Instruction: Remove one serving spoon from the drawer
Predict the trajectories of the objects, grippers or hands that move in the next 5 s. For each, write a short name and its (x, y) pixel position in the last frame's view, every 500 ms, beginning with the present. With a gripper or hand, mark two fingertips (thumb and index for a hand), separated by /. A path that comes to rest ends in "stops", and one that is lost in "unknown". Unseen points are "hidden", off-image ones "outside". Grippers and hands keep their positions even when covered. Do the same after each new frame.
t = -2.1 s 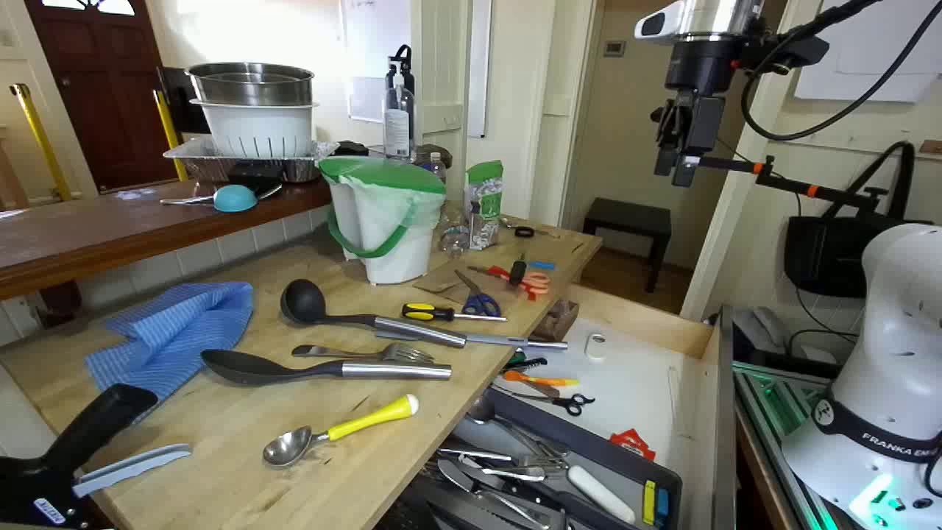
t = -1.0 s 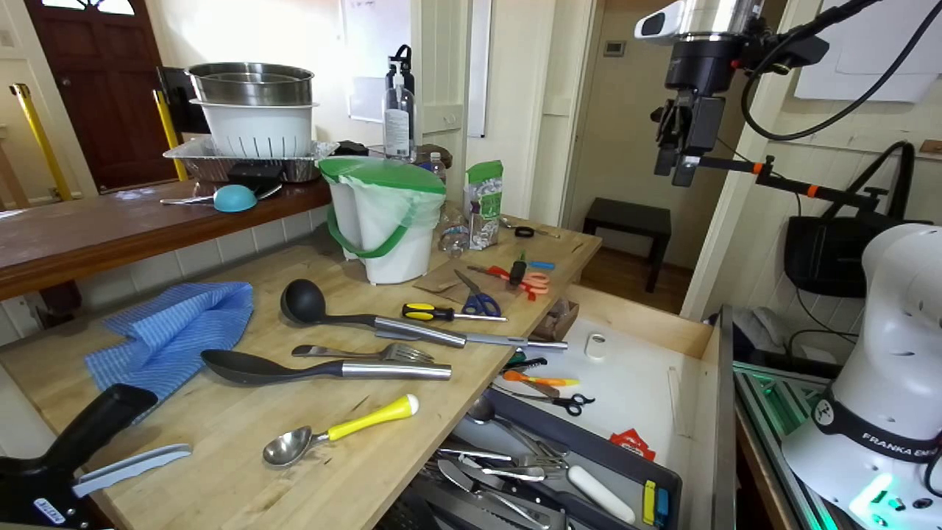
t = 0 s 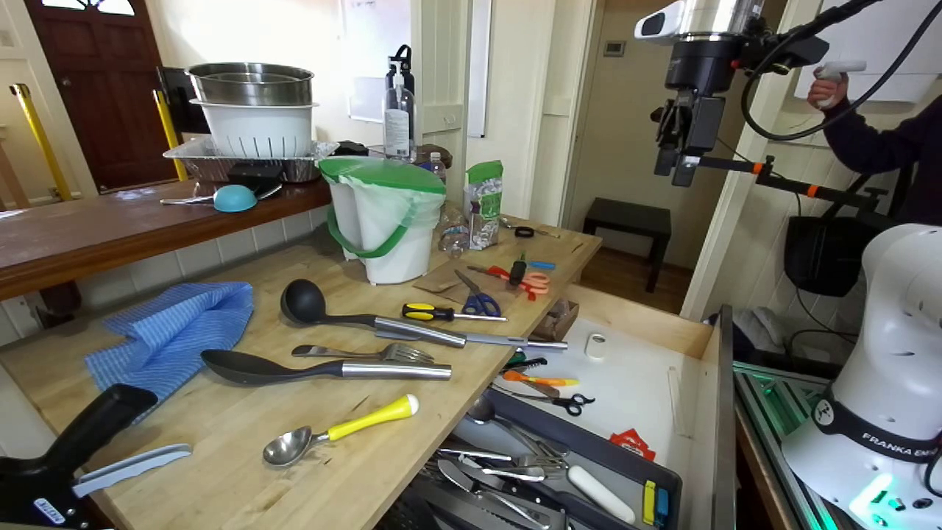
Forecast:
human hand: (839, 74)/(815, 74) outside outside outside outside (925, 146)/(911, 156) (912, 122)/(896, 130) (916, 130)/(901, 141) outside outside outside
gripper: (661, 175)/(678, 187) (633, 195)/(640, 211) (598, 301)/(589, 339) (597, 339)/(584, 385) (588, 399)/(574, 446) (572, 470)/(555, 529) (545, 503)/outside (533, 489)/outside (512, 504)/outside (517, 516)/outside (522, 525)/outside

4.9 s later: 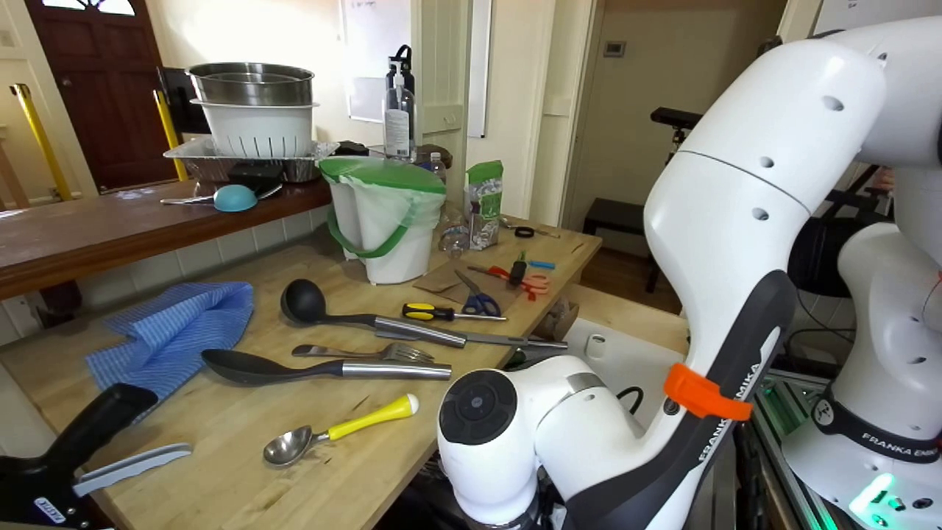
black slotted serving spoon: (468, 515) (468, 515) (468, 515) hidden hidden hidden hidden hidden (548, 512) (518, 491) (479, 461)
gripper: (523, 523)/outside outside outside outside outside outside outside outside outside (518, 435)/(525, 450) (488, 427)/(497, 439)

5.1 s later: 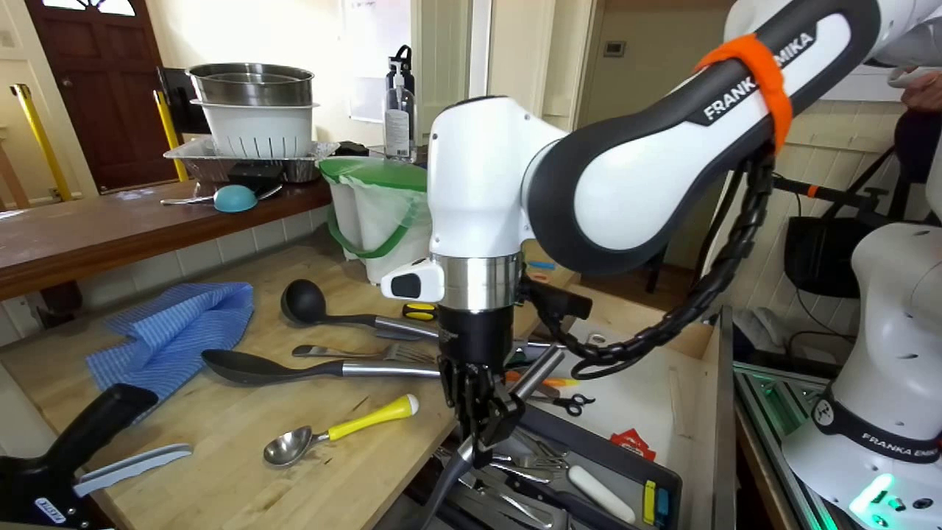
black slotted serving spoon: (468, 453) (426, 486) (365, 489) (356, 434) (347, 378) (387, 358) (388, 350) (379, 327) (368, 296) (356, 288) (341, 293)
human hand: (921, 74)/(904, 81) outside outside outside outside outside (934, 67)/(922, 76) (911, 96)/(896, 104) (880, 134)/(860, 140) (847, 155)/(827, 159) (840, 166)/(821, 169)
gripper: (472, 445)/(483, 457) (423, 507)/(438, 518) (354, 501)/(370, 512) (333, 421)/(345, 436) (396, 345)/(402, 359) (432, 327)/(434, 343) (424, 335)/(425, 352) (426, 331)/(425, 347) (399, 284)/(398, 300) (381, 284)/(378, 298) (375, 307)/(372, 320)

